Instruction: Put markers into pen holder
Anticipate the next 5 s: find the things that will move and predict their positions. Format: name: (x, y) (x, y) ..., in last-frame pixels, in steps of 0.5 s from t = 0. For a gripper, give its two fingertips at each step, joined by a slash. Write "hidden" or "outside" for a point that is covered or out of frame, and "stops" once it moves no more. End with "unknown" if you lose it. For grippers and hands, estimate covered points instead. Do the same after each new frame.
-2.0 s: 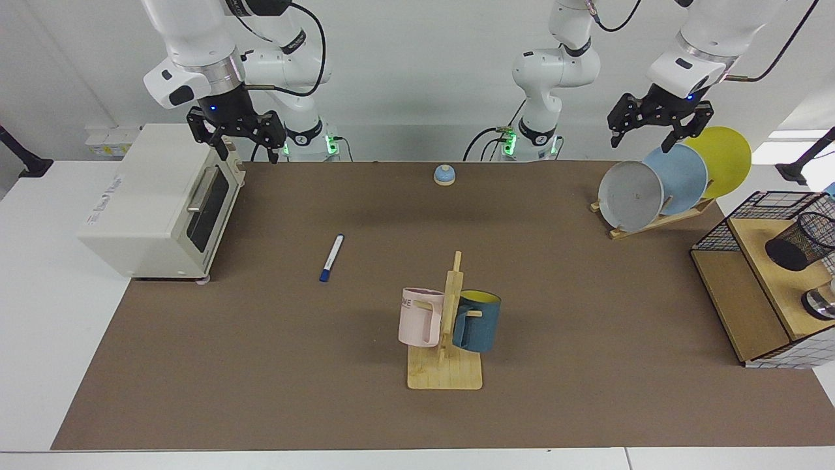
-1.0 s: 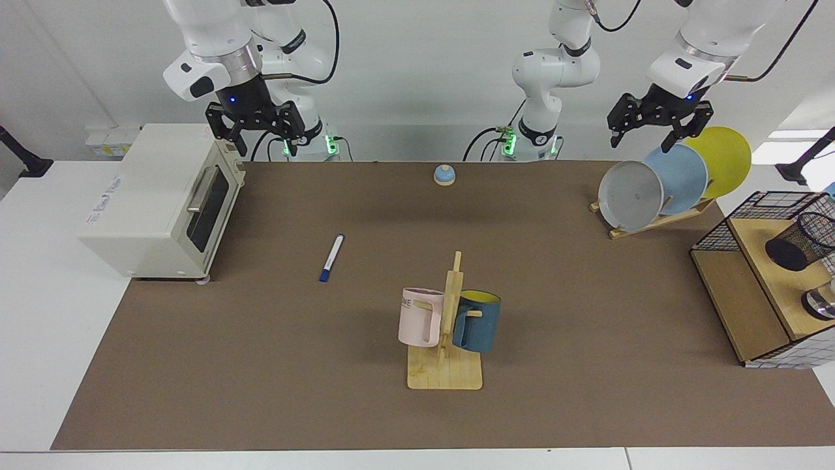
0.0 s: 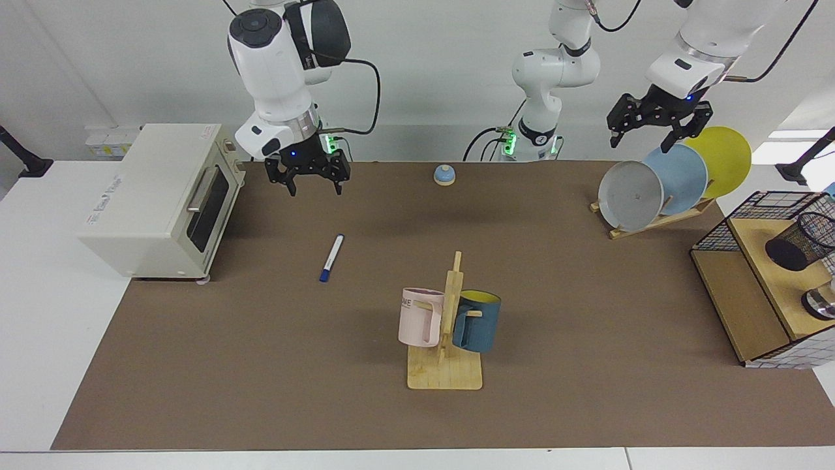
white marker with blue cap: (331, 257) (331, 257) (331, 257) (331, 257) (331, 257) (326, 256) (323, 257) (321, 253) (316, 214) (347, 190) (406, 167)
robot's left gripper: (615, 145)/(662, 149) (614, 145)/(660, 149) (611, 143)/(657, 147) (608, 142)/(653, 146) (606, 141)/(651, 145) (605, 140)/(650, 144) (604, 140)/(649, 144) (604, 139)/(649, 144) (603, 139)/(648, 143) (596, 140)/(642, 146) (591, 143)/(637, 155)
robot's right gripper: (296, 195)/(338, 193) (306, 240)/(343, 241) (313, 262)/(347, 265) (313, 269)/(346, 273) (311, 261)/(343, 265) (312, 263)/(329, 265) (315, 265)/(321, 265) (315, 262)/(321, 263) (309, 222)/(315, 223) (337, 196)/(343, 198) (395, 172)/(399, 175)

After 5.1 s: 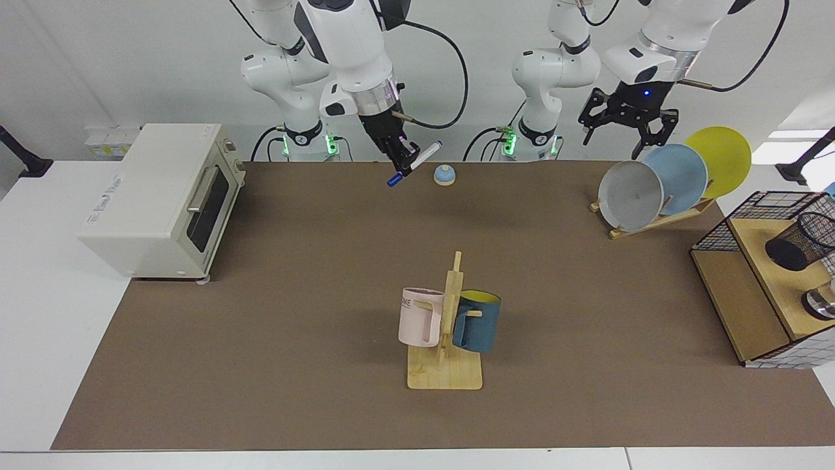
white marker with blue cap: (414, 164) (433, 168) (436, 174) (436, 174) (434, 174) (433, 175) (431, 176) (431, 176) (445, 182) (480, 195) (519, 194)
robot's left gripper: (587, 143)/(632, 156) (524, 134)/(562, 156) (475, 123)/(502, 150) (453, 138)/(475, 164) (448, 152)/(466, 175) (448, 157)/(464, 178) (451, 165)/(456, 173) (452, 167)/(455, 172) (455, 169)/(459, 174) (494, 183)/(499, 187) (528, 180)/(533, 184)
robot's right gripper: (401, 170)/(406, 173) (420, 172)/(424, 176) (422, 177)/(425, 181) (421, 177)/(424, 181) (420, 178)/(423, 182) (419, 179)/(422, 183) (419, 179)/(422, 183) (419, 179)/(422, 183) (408, 178)/(420, 189) (347, 183)/(383, 196) (293, 179)/(337, 181)

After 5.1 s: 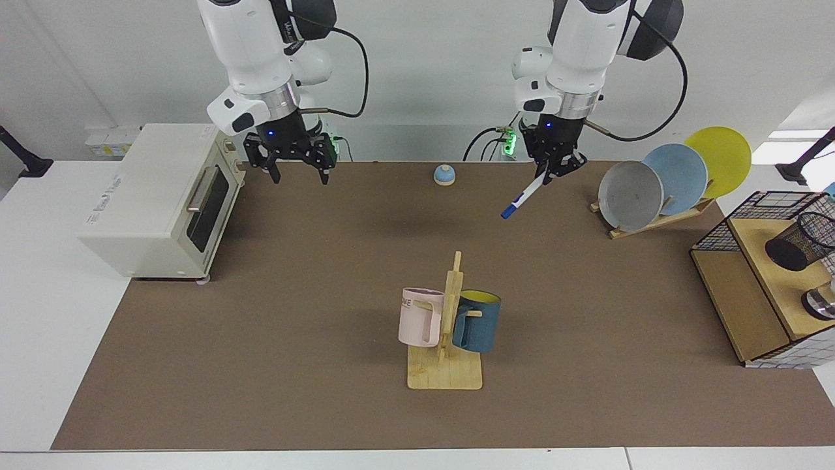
white marker with blue cap: (527, 193) (573, 186) (604, 179) (622, 175) (659, 168) (707, 154) (745, 146) (764, 144) (800, 138) hidden hidden
robot's left gripper: (539, 178)/(545, 182) (586, 165)/(593, 168) (622, 155)/(629, 157) (629, 152)/(637, 154) (667, 141)/(675, 144) (733, 126)/(742, 129) (777, 120)/(784, 125) (792, 120)/(799, 124) (826, 104)/(834, 108) outside outside
robot's right gripper: (281, 180)/(325, 181) (246, 187)/(291, 187) stops

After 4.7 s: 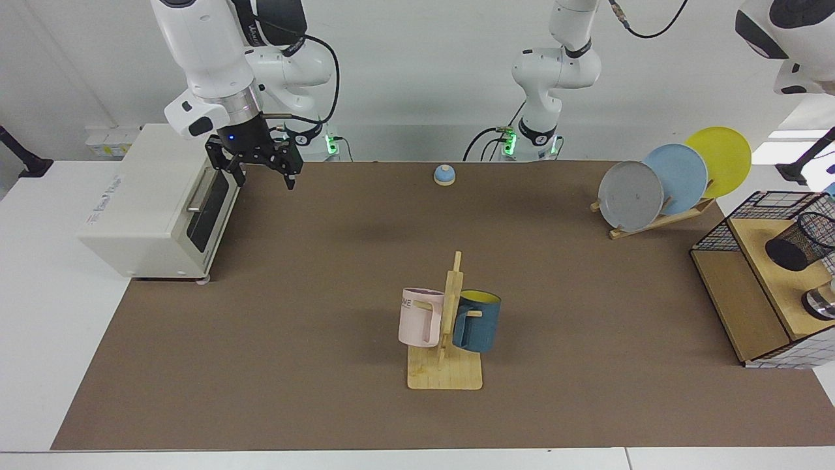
white marker with blue cap: hidden hidden hidden (834, 227) (829, 225) (824, 226) (822, 228) (821, 229) stops

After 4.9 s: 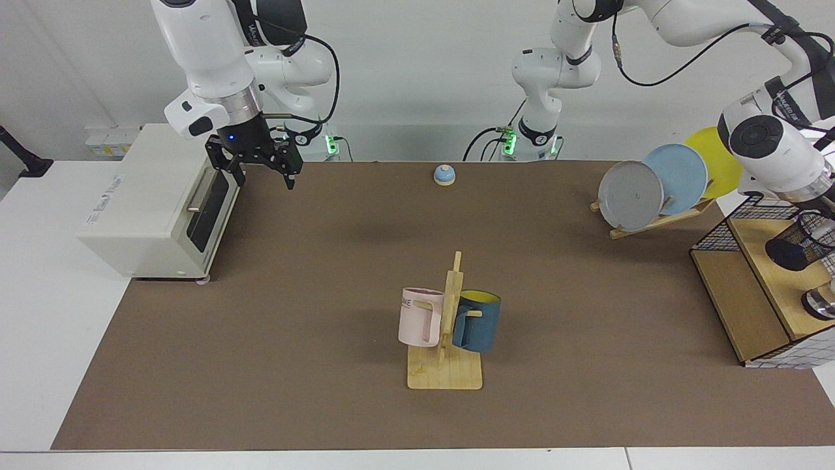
robot's left gripper: outside (832, 210)/outside outside outside (779, 123)/(825, 143) (679, 135)/(731, 146) (628, 139)/(677, 147) (633, 138)/(683, 146) (635, 141)/(686, 149) (636, 141)/(686, 149) (632, 150)/(681, 155)

